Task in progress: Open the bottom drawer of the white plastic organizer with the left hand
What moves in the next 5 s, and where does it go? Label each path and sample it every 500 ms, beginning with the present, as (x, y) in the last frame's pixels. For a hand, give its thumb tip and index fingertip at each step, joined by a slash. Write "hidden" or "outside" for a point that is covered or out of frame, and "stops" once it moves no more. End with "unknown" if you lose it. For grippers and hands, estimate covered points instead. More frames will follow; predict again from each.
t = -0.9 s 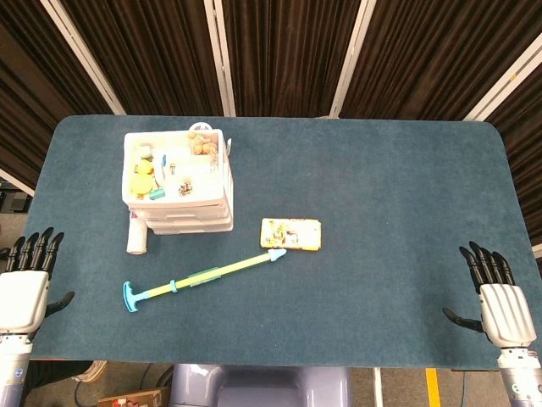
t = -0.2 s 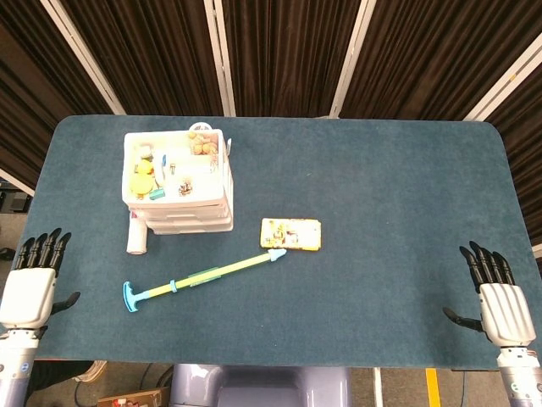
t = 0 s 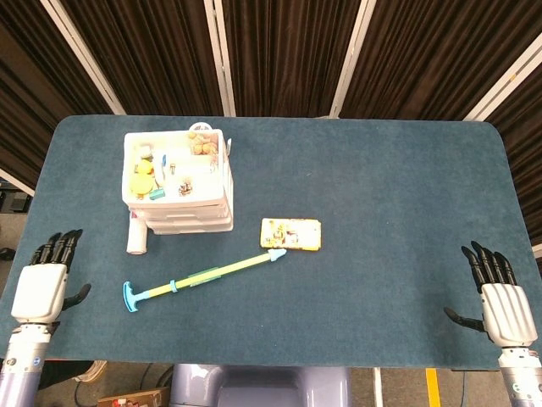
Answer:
left robot hand: (89, 285)/(81, 230) (141, 276)/(146, 240) (190, 277)/(191, 243) (199, 268)/(196, 237) (200, 260)/(195, 233) (200, 254)/(194, 230) (202, 251)/(195, 229) (204, 249)/(200, 230) (203, 256)/(201, 237) (195, 250)/(189, 230) (203, 247)/(201, 229)

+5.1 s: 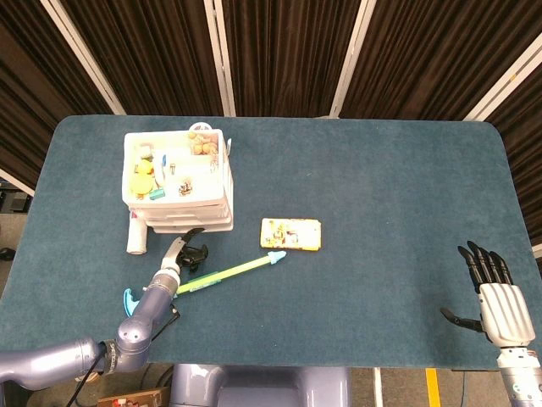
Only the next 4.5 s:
clear plastic drawer: (192, 222) (192, 222) (191, 231) (191, 237) (191, 237) (191, 238) (192, 239) (191, 247) (190, 259) (190, 259)
green and blue water squirter: (203, 282) (203, 282) (204, 287) (205, 295) stops
white marker with blue cap: hidden hidden (200, 230) (201, 238) (201, 238) (201, 239) (203, 240) (201, 249) (200, 265) (200, 268)
left robot hand: (204, 246)/(203, 229) (207, 247)/(205, 231) (206, 261)/(207, 244) (201, 277)/(205, 255) (195, 278)/(202, 256) (186, 267)/(191, 242) (178, 265)/(183, 245) (173, 276)/(180, 261) (168, 290)/(172, 260) (166, 296)/(165, 238)

